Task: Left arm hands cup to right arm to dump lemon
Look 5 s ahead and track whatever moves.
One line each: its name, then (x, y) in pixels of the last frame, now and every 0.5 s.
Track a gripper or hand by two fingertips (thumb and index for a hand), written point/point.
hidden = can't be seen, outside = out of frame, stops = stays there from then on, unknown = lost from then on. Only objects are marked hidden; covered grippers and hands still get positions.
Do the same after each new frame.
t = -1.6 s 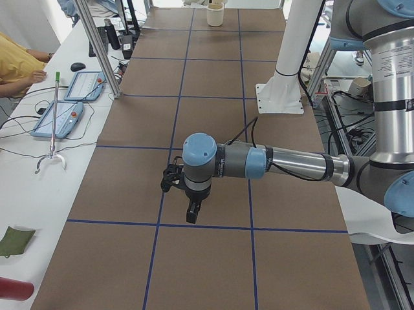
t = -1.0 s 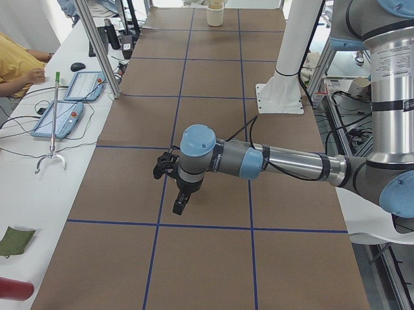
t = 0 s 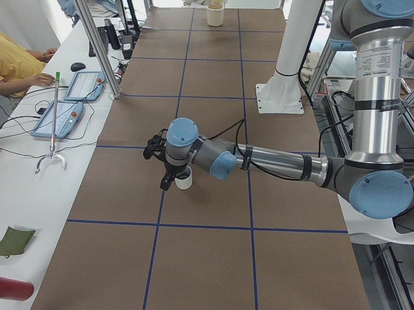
white cup: (184, 179) (184, 179) (184, 179) (184, 179) (184, 179) (184, 179) (183, 175) (182, 168) (171, 141) (156, 107) (143, 77)
robot's left gripper: (166, 187)/(177, 168) (172, 186)/(178, 167) (175, 188)/(180, 171) (176, 188)/(180, 173) (179, 182)/(180, 179) (180, 182)/(181, 179) (182, 181)/(182, 179) (181, 173)/(181, 172) (171, 153)/(171, 152) (160, 118)/(159, 117) (156, 84)/(155, 83)
robot's right gripper: (194, 1)/outside (194, 7)/(190, 1) (195, 7)/(190, 1) (195, 7)/(190, 1) (195, 7)/(190, 1) (195, 7)/(190, 1) (195, 8)/(190, 1) (193, 7)/(188, 1) (187, 9)/(180, 2) (180, 13)/(173, 7) (175, 30)/(167, 21)

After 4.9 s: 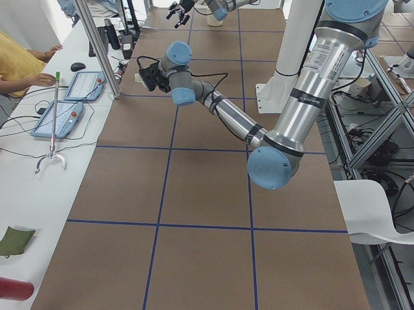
white cup: (142, 77) (150, 72) (158, 66) (165, 61) (170, 57) (174, 54) (177, 51) (180, 50) (183, 49) stops
hand on the right: (57, 50)/(63, 47) (55, 53)/(60, 50) (53, 55)/(57, 52) stops
robot's left gripper: (155, 87)/(155, 86) (165, 71)/(165, 70) (175, 67)/(174, 67) (176, 65)/(176, 64) (179, 61)/(179, 60) (183, 58)/(183, 58) (189, 55)/(188, 54) (191, 54)/(191, 53) (193, 53)/(193, 52) (194, 53)/(193, 52) (195, 56)/(191, 48)
robot's right gripper: (175, 28)/(168, 20) (175, 39)/(168, 28) (181, 47)/(174, 36) (186, 51)/(177, 39) (189, 54)/(181, 41) (191, 56)/(183, 43) (191, 56)/(183, 43) (191, 57)/(183, 43) (191, 57)/(183, 44) (191, 59)/(184, 47) (192, 60)/(184, 48)

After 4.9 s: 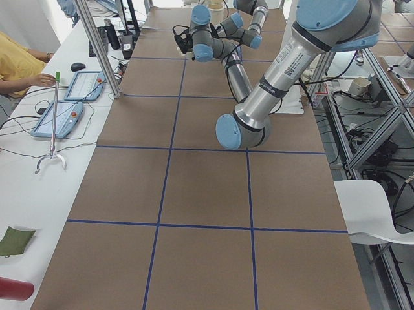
white cup: (184, 49) hidden hidden hidden hidden hidden (196, 3) (206, 2) hidden hidden hidden
robot's left gripper: (195, 55)/(192, 49) (191, 59)/(184, 44) (181, 68)/(176, 52) (177, 97)/(179, 81) (169, 137)/(179, 122) (169, 152)/(179, 137) (169, 155)/(179, 139) (168, 154)/(178, 138) stops
robot's right gripper: (192, 60)/(184, 48) (191, 60)/(184, 48) (188, 56)/(182, 45) (180, 49)/(176, 39) (175, 32)/(171, 23) (186, 16)/(182, 8) (199, 12)/(196, 5) (208, 9)/(205, 4) (214, 3)/(212, 4) outside/(214, 4) outside/(215, 2)

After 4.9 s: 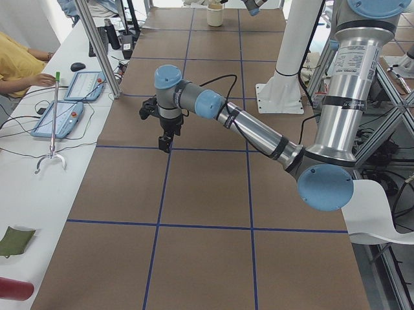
robot's right gripper: outside/(214, 2) outside outside outside outside outside outside outside outside outside outside

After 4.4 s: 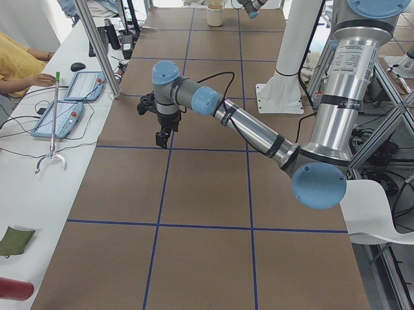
white cup: hidden hidden hidden hidden hidden (210, 4) (200, 6) (187, 9) (175, 17) hidden hidden
robot's left gripper: (165, 148)/(175, 132) (165, 148)/(175, 132) (165, 149)/(175, 133) (166, 150)/(176, 134) (166, 150)/(176, 134) (166, 150)/(176, 134) (166, 150)/(176, 134) (166, 147)/(176, 131) (167, 128)/(174, 112) (170, 101)/(174, 86) (167, 84)/(169, 68)
robot's right gripper: outside outside outside outside/(210, 5) (212, 7)/(210, 7) (211, 11)/(208, 5) (204, 13)/(200, 6) (189, 19)/(185, 13) (176, 30)/(171, 24) (167, 44)/(163, 36) (166, 57)/(162, 48)

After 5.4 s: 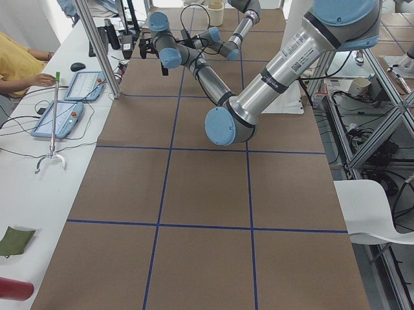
robot's left gripper: (166, 75)/(166, 60) (170, 70)/(168, 54) (171, 68)/(169, 53) (174, 67)/(173, 56) (176, 65)/(176, 59) (177, 66)/(177, 61) stops
robot's right gripper: (168, 62)/(165, 52) (170, 67)/(166, 55) (175, 70)/(172, 58) (175, 69)/(173, 57) (176, 69)/(173, 57) (176, 69)/(173, 56) (176, 69)/(173, 57) (177, 69)/(174, 57) (178, 70)/(175, 57) (179, 70)/(175, 56) (183, 68)/(180, 55)

